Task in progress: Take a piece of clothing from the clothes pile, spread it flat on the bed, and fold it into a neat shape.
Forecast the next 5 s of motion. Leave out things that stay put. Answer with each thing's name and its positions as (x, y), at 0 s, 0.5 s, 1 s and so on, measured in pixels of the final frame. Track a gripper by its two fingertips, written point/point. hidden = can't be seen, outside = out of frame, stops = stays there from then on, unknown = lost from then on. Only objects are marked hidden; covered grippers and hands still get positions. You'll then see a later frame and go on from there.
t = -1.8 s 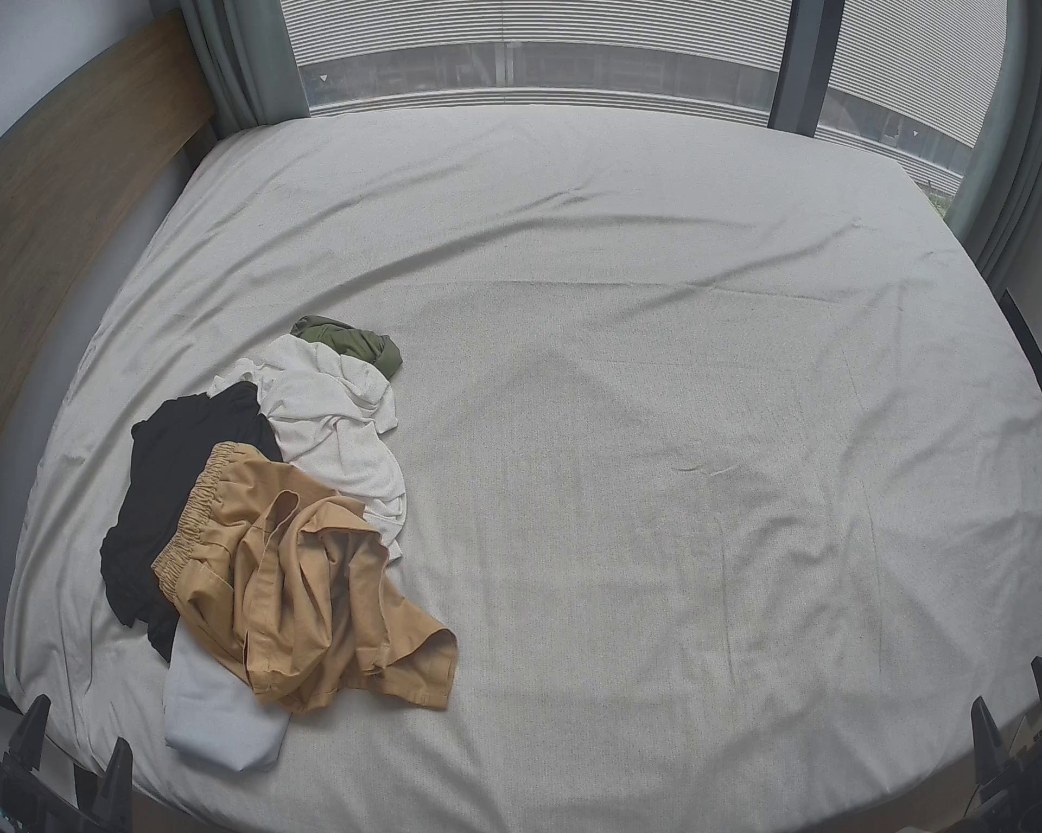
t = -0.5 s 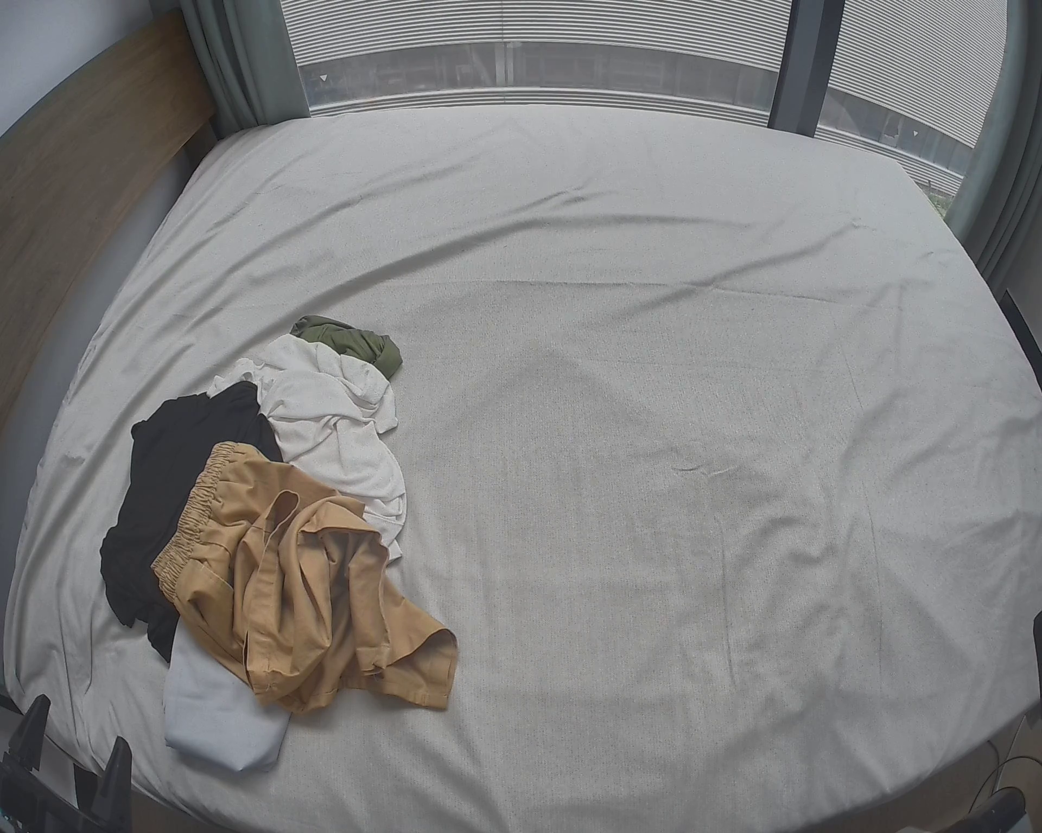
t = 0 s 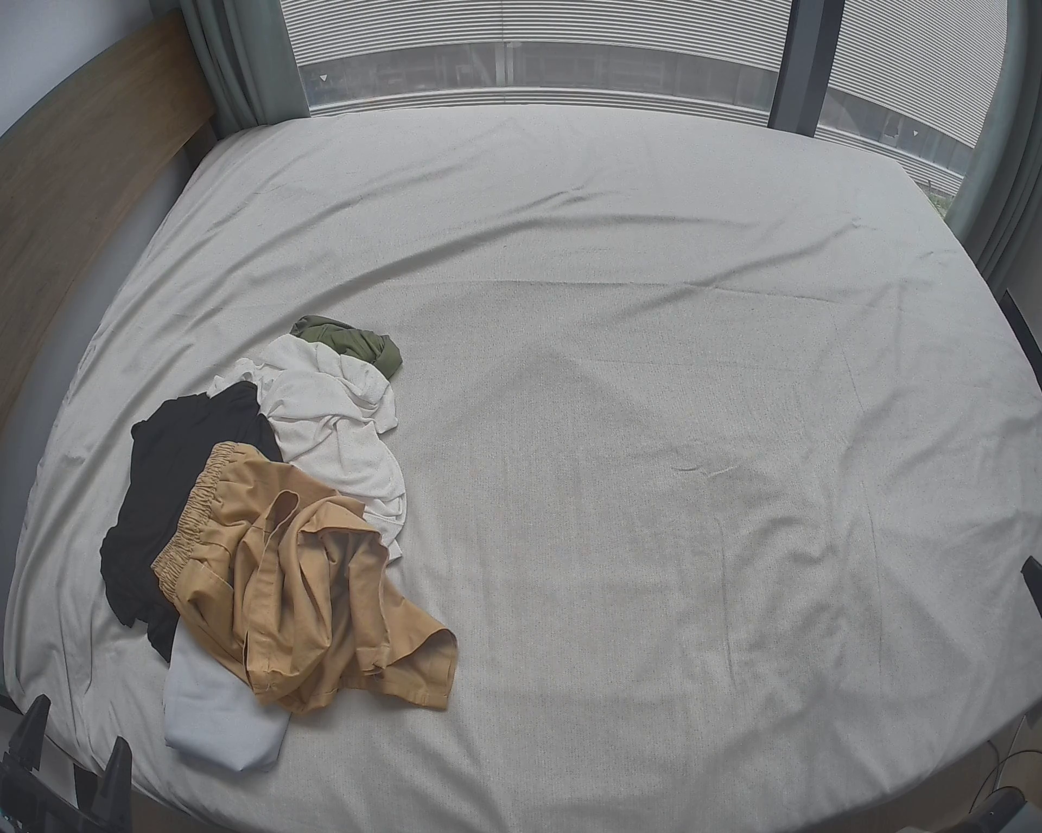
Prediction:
robot's right gripper: (1030, 551)/outside (977, 540)/(995, 515) (914, 519)/(935, 492) (794, 529)/(828, 496) (669, 523)/(724, 494) (574, 546)/(642, 520) (500, 597)/(573, 570) (451, 633)/(526, 609) (416, 654)/(493, 630) (401, 677)/(476, 653) (385, 685)/(460, 663)

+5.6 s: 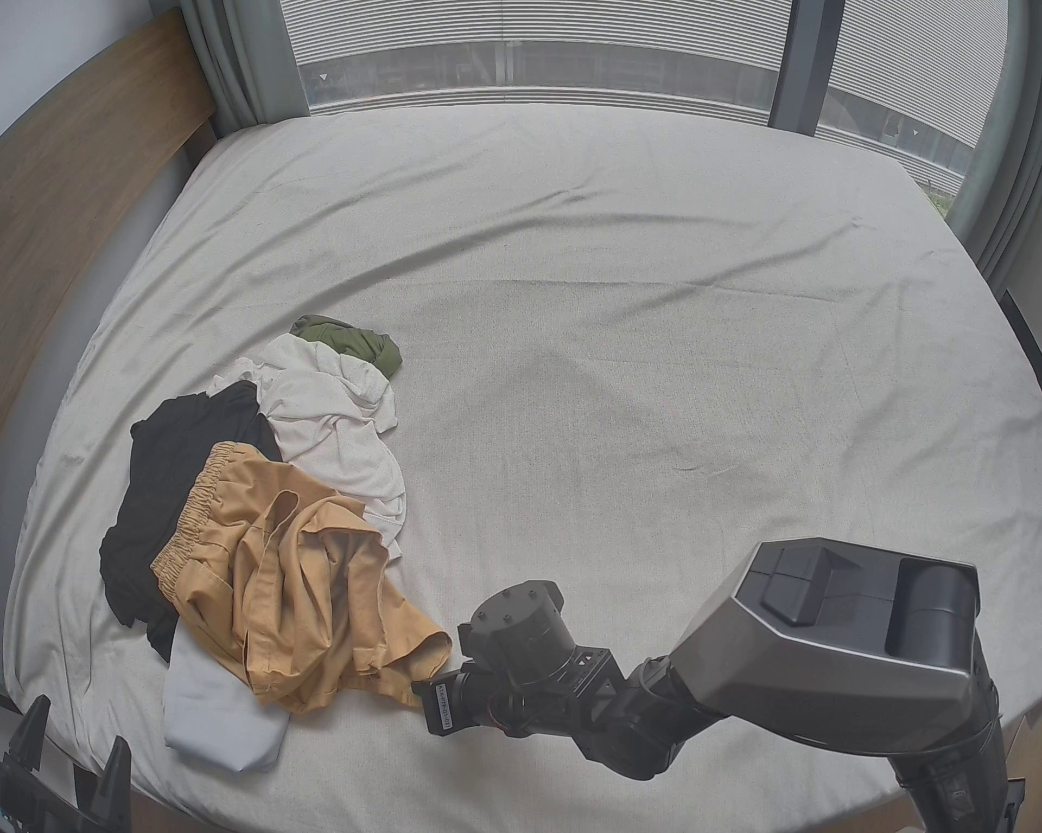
tan drawstring shorts: (296, 586) (302, 589) (311, 594) (323, 599) (340, 603) (367, 613) (403, 627) (440, 641) (467, 648) (503, 659) (527, 665)
robot's right gripper: (412, 678)/(415, 677) (431, 690)/(434, 689) (461, 701)/(465, 700) (497, 700)/(501, 699) (544, 691)/(548, 690) (590, 687)/(594, 686) (638, 688)/(642, 687) (691, 689)/(694, 688) (724, 694)/(728, 693) (760, 702)/(763, 701) (781, 695)/(784, 695)

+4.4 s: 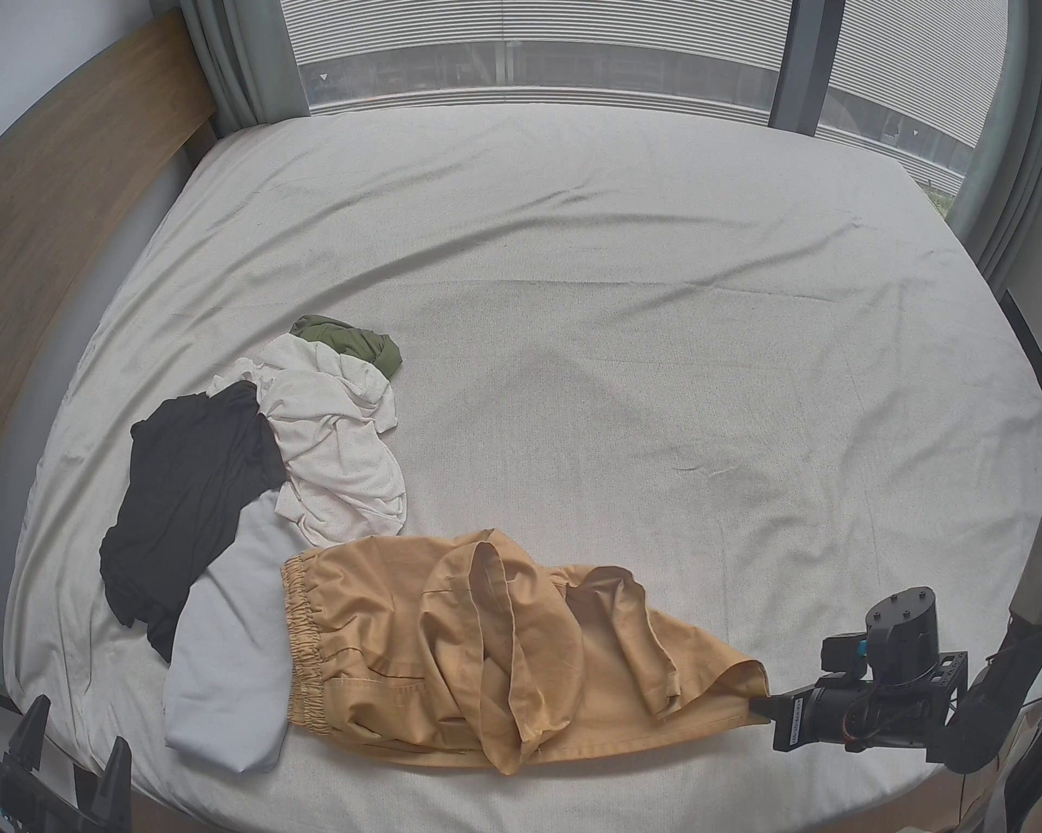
tan drawstring shorts: (498, 657) (523, 664) (547, 672) (571, 680) stops
robot's right gripper: (755, 698)/(758, 697) (778, 697)/(781, 696) (798, 711)/(801, 710) (824, 706)/(827, 706) (800, 720)/(849, 711) (798, 687)/(858, 668) (767, 657)/(814, 618) (731, 666)/(771, 618) (666, 678)/(710, 620) (606, 667)/(653, 612) (572, 666)/(624, 616)

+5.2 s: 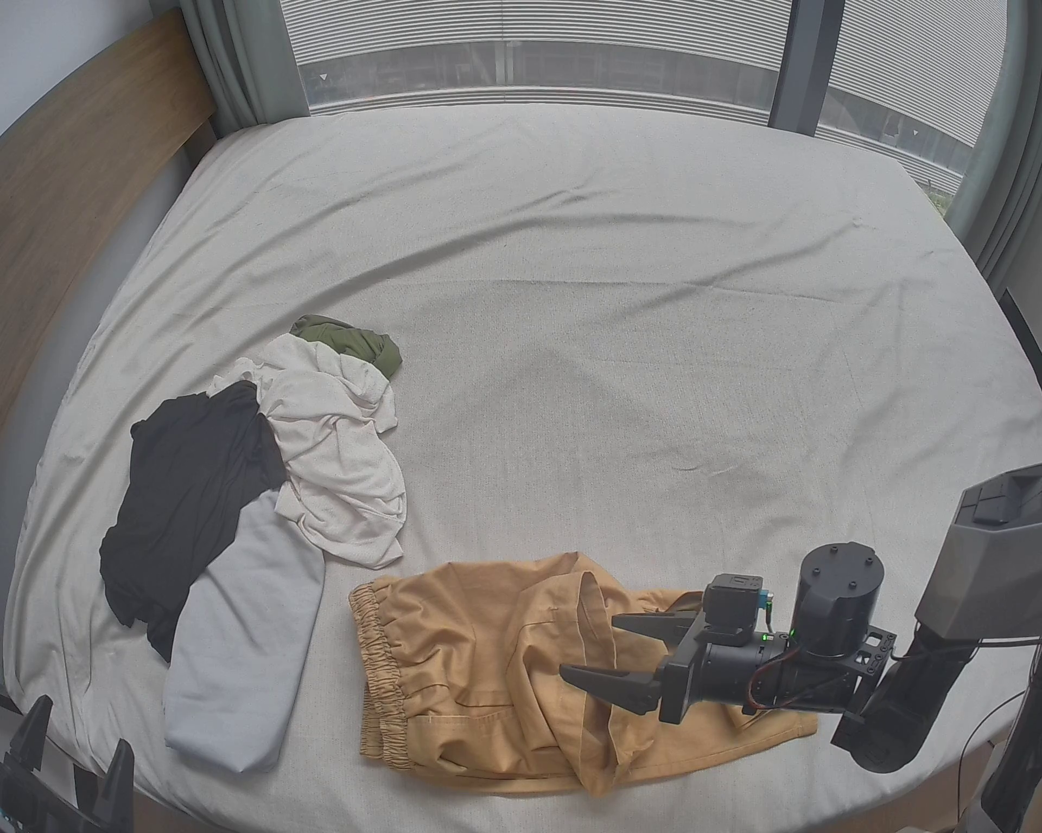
robot's left gripper: (48, 697)/(122, 741) (48, 697)/(122, 741) (48, 697)/(122, 741) (48, 697)/(122, 741) (48, 697)/(122, 741) (48, 697)/(121, 740) (48, 696)/(122, 741) outside (66, 367)/(101, 359) (198, 465)/(249, 484) (246, 574)/(302, 588)
robot's right gripper: (560, 660)/(613, 613) (522, 640)/(580, 600) (507, 636)/(567, 597) (517, 635)/(555, 611) (541, 624)/(544, 623) (588, 598)/(591, 596) (654, 582)/(656, 580) (671, 572)/(673, 570) (680, 567)/(682, 565) (704, 556)/(706, 555) (706, 556)/(708, 554)

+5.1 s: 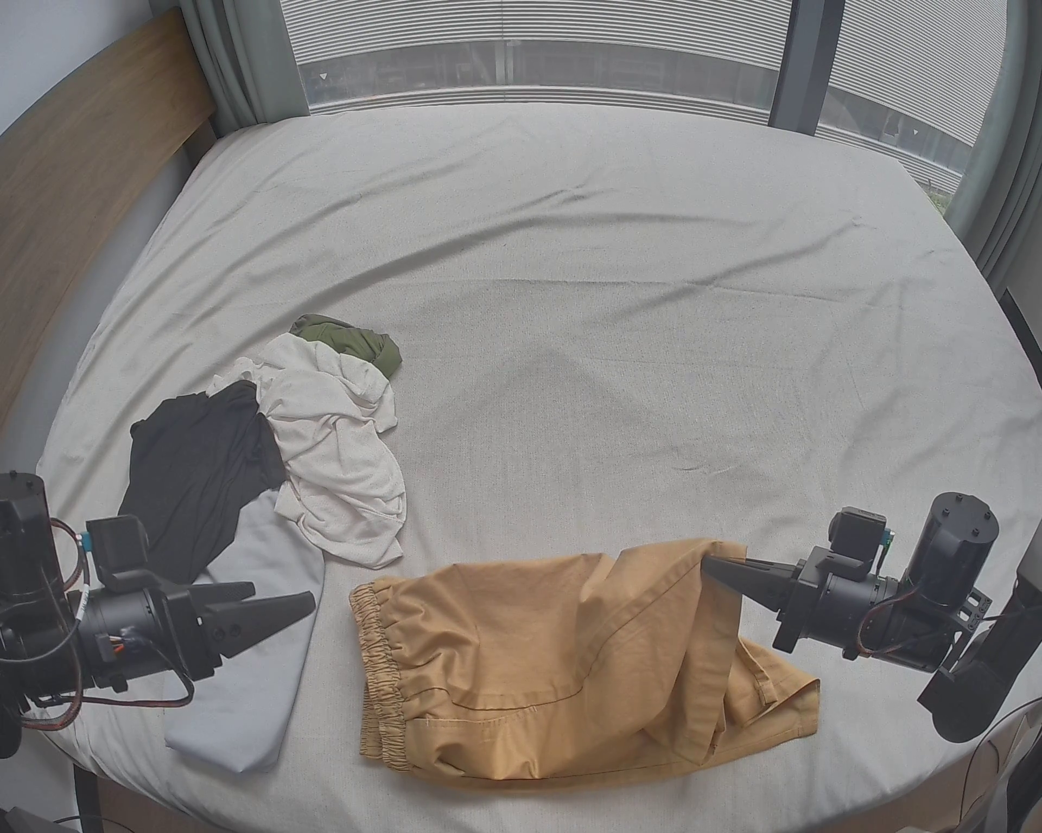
robot's left gripper: (255, 591)/(312, 605) (291, 638)/(346, 648) (317, 666)/(370, 676) (337, 692)/(388, 700) (355, 701)/(406, 708) (381, 703)/(432, 710) (398, 712)/(449, 723) (424, 699)/(471, 711) (450, 721)/(500, 737) (450, 714)/(502, 726) (471, 708)/(474, 709)

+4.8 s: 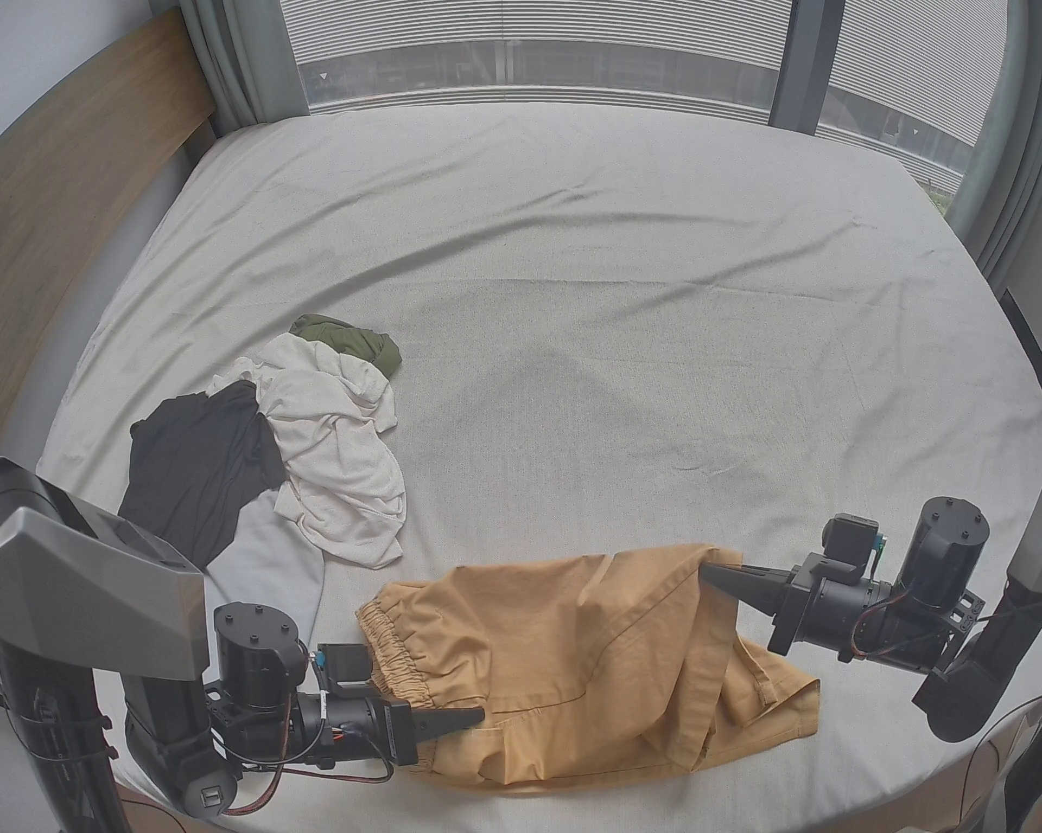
tan drawstring shorts: (580, 669) (580, 664) (580, 653) (582, 642) (585, 630) (591, 614) (595, 597) (596, 590) (587, 590) (576, 592) (565, 594)
robot's left gripper: (470, 712)/(478, 713) (461, 669)/(464, 670) (425, 581)/(428, 581) (410, 542)/(412, 542) (401, 528)/(403, 528) (388, 507)/(391, 507) (377, 500)/(380, 500) (363, 484)/(365, 483) (355, 468)/(357, 468) (341, 476)/(343, 476) (334, 468)/(336, 468)
robot's right gripper: (703, 563)/(705, 561) (709, 553)/(711, 551) (739, 504)/(740, 503) (764, 473)/(766, 473) (791, 446)/(792, 446) (818, 419)/(819, 419) (845, 401)/(846, 401) (865, 391)/(866, 391) stops

